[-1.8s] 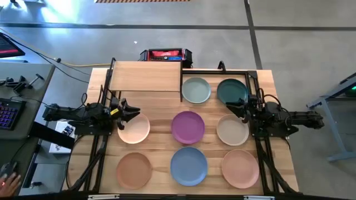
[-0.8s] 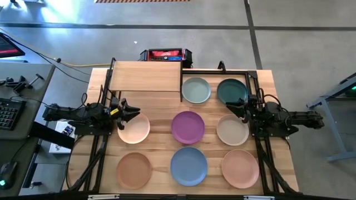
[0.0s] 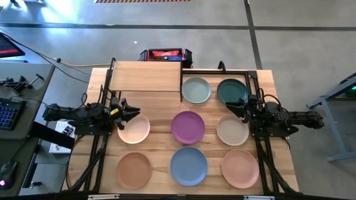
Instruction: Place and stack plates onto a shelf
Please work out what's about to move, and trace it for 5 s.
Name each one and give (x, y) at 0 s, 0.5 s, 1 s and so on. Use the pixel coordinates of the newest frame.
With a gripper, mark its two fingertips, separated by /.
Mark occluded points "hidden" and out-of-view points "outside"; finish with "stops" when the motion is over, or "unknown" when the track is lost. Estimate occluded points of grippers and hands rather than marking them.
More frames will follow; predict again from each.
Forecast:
robot's left gripper: (140, 110)/(140, 113) (140, 109)/(140, 112) (138, 103)/(138, 105) (134, 94)/(134, 96) (122, 85)/(122, 87) (116, 73)/(116, 76) (121, 73)/(122, 76) (133, 82)/(134, 85) (140, 87)/(142, 90) (145, 88)/(147, 91) (149, 93)/(151, 97)
robot's right gripper: (226, 106)/(225, 103) (226, 106)/(225, 103) (226, 106)/(225, 103) (227, 104)/(226, 102) (232, 97)/(231, 94) (256, 86)/(256, 81) (251, 78)/(253, 72) (234, 82)/(237, 77) (225, 93)/(229, 89) (218, 98)/(222, 95) (217, 100)/(223, 96)

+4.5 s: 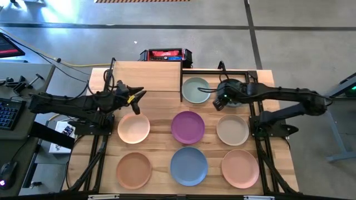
dark green plate: (233, 92) (233, 92) (233, 92) (233, 92) (233, 92) (234, 93) (236, 95) (233, 94) (223, 87) (212, 82) (202, 76)
robot's right gripper: (218, 98)/(222, 95) (217, 100)/(223, 96) (218, 104)/(223, 100) (220, 105)/(225, 100) (221, 104)/(225, 101) (225, 104)/(225, 104) (229, 107)/(229, 107) (224, 105)/(224, 105) (215, 92)/(215, 92) (208, 80)/(208, 80) (203, 88)/(203, 88)

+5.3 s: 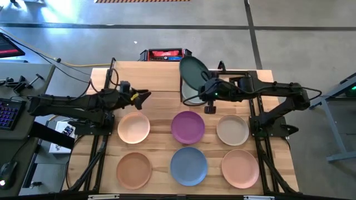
dark green plate: (195, 73) (192, 67) (189, 61) (184, 76) (181, 88) (179, 92) stops
robot's left gripper: (149, 89)/(151, 91) (149, 80)/(150, 82) (149, 71)/(151, 73) (155, 77)/(158, 78) (158, 84)/(161, 84) (161, 88)/(164, 89) (163, 87)/(165, 87) stops
robot's right gripper: (199, 91)/(199, 91) (193, 88)/(193, 88) (195, 81)/(195, 81) (195, 93)/(195, 93) (194, 102)/(194, 102) (192, 104)/(192, 104) (191, 104)/(191, 104) stops

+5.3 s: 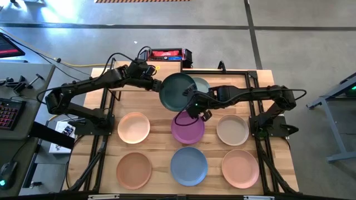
dark green plate: (178, 92) (175, 84) (164, 71) (161, 68) (163, 70) stops
robot's left gripper: (163, 86)/(163, 86) (159, 80)/(159, 80) (146, 67)/(146, 67) (144, 67)/(144, 67) (147, 68)/(147, 68) (146, 69)/(146, 69) (145, 70)/(147, 70) (144, 68)/(146, 68) (147, 73)/(149, 73) (154, 89)/(155, 90) (158, 98)/(159, 99)
robot's right gripper: (191, 104)/(188, 100) (196, 98)/(194, 93) (198, 99)/(197, 93) (198, 99)/(197, 93) (198, 99)/(197, 93) (198, 99)/(197, 93) (198, 99)/(197, 93) (198, 99)/(197, 93) (201, 104)/(202, 99) (201, 110)/(202, 106) (200, 113)/(203, 110)

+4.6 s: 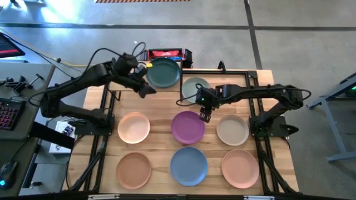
purple plate: (188, 127) (188, 127) (188, 127) (188, 127) (187, 127) (186, 127) (184, 127) (180, 121) (181, 116) (182, 111) (180, 109)
robot's left gripper: (155, 91)/(156, 92) (159, 99)/(160, 100) (160, 101)/(161, 103) (160, 101)/(161, 103) (160, 101)/(161, 103) (160, 101)/(161, 103) (160, 101)/(161, 103) (156, 100)/(157, 102) (155, 97)/(157, 99) (157, 99)/(160, 102) (162, 99)/(164, 101)
robot's right gripper: (201, 111)/(202, 107) (200, 115)/(203, 112) (200, 119)/(203, 116) (200, 122)/(203, 119) (201, 121)/(202, 121) (199, 122)/(199, 122) (196, 117)/(196, 117) (190, 107)/(190, 107) (191, 99)/(191, 99) (194, 98)/(194, 98) (195, 96)/(195, 96)

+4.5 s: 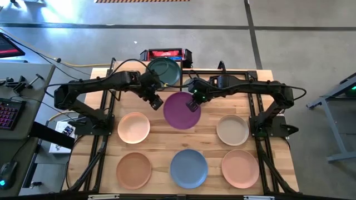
purple plate: (182, 111) (180, 109) (179, 108) (177, 108) (176, 108) (174, 102) (168, 84) (162, 60) (160, 55) (162, 64) (162, 68)
robot's left gripper: (157, 99)/(160, 102) (162, 99)/(164, 101) (162, 98)/(164, 101) (163, 99)/(163, 99) (163, 99)/(164, 99) (161, 93)/(162, 93) (153, 78)/(153, 78) (143, 58)/(143, 58) (141, 55)/(141, 55) (145, 64)/(145, 64) (146, 66)/(146, 66)
robot's right gripper: (194, 98)/(194, 98) (195, 96)/(195, 96) (190, 96)/(190, 96) (190, 96)/(190, 96) (189, 97)/(190, 96) (190, 90)/(193, 87) (195, 77)/(198, 74) (197, 76)/(200, 72) stops

